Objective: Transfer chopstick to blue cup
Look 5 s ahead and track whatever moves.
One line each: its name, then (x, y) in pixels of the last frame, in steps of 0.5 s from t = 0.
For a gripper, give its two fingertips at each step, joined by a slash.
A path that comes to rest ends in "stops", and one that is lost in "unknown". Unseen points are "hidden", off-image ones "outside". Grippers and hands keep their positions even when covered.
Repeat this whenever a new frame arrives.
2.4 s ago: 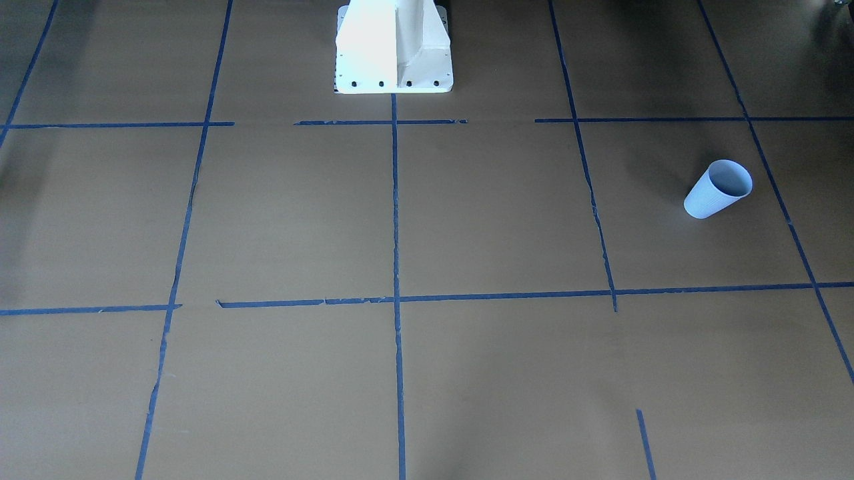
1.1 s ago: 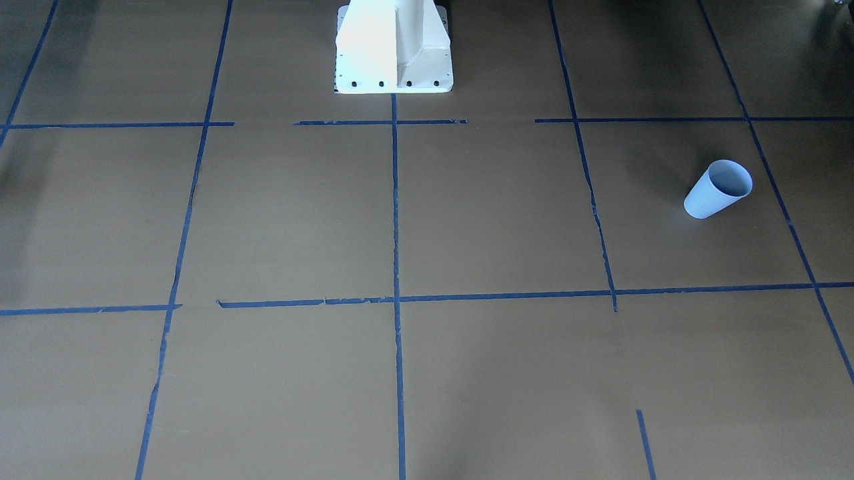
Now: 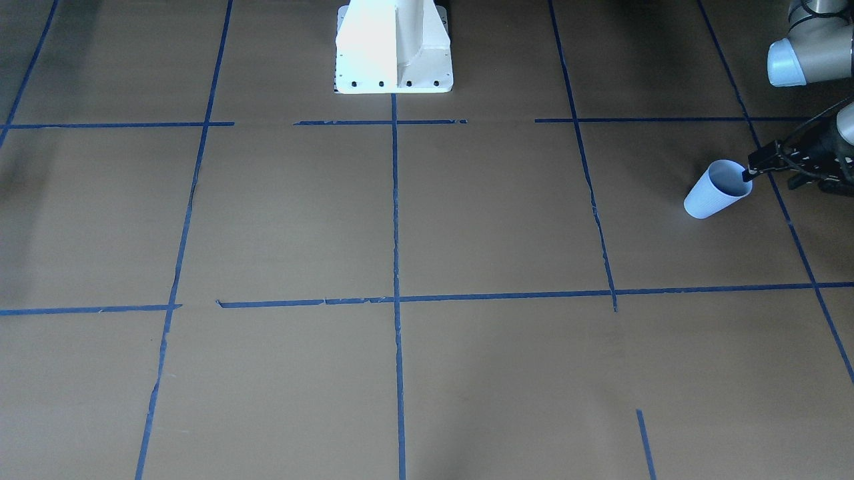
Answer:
blue cup: (718, 188) (712, 187) (661, 185) (516, 179) (430, 182) (402, 187) (395, 189) (399, 194) stops
robot's left gripper: (787, 185)/(744, 178) (755, 189)/(723, 182) (709, 192)/(708, 192) (547, 181)/(546, 181) (436, 181)/(435, 181) (416, 183)/(414, 183) (413, 184)/(411, 184) (423, 186)/(409, 187) (431, 170)/(386, 169) (440, 167)/(392, 165) (445, 170)/(397, 168)

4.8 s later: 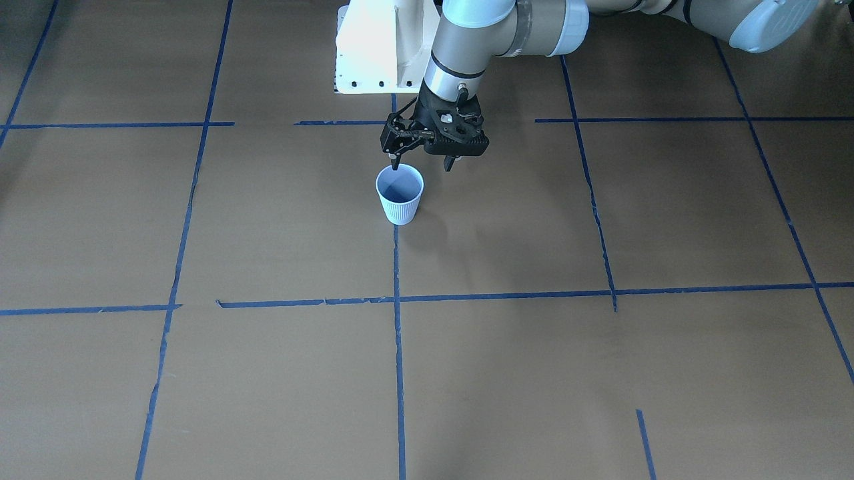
pink chopstick: hidden hidden hidden hidden hidden hidden hidden hidden (5, 169) (108, 156) (289, 132)
robot's left gripper: (444, 169)/(396, 167) (449, 171)/(402, 170) (452, 171)/(405, 171) (452, 172)/(405, 171) (450, 172)/(403, 171) (449, 170)/(402, 169) (450, 170)/(403, 169) (451, 167)/(403, 164) (453, 163)/(402, 156) (476, 177)/(422, 168) (594, 204)/(541, 197)
robot's right gripper: outside outside outside outside outside outside outside outside outside (56, 140)/(51, 144) (275, 124)/(271, 127)

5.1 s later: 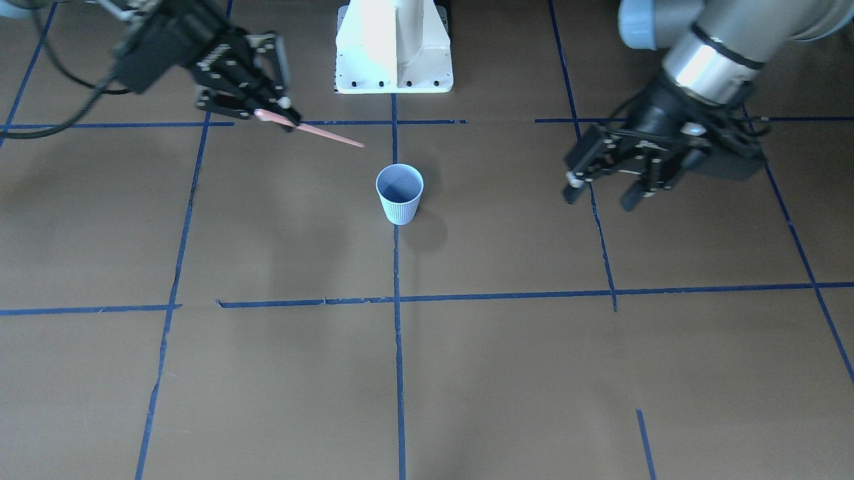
pink chopstick: (310, 129) (348, 144) (377, 158) (383, 171) (384, 183) (385, 194) stops
robot's left gripper: (612, 206)/(559, 199) (708, 208)/(657, 200) (711, 207)/(661, 200) (711, 206)/(660, 198) (724, 205)/(673, 196) (791, 206)/(736, 192) outside outside outside outside outside
robot's right gripper: (296, 123)/(291, 126) (369, 127)/(365, 130) (369, 143)/(365, 146) (388, 148)/(375, 153) (352, 160)/(306, 172) (163, 206)/(103, 215) outside outside outside outside outside

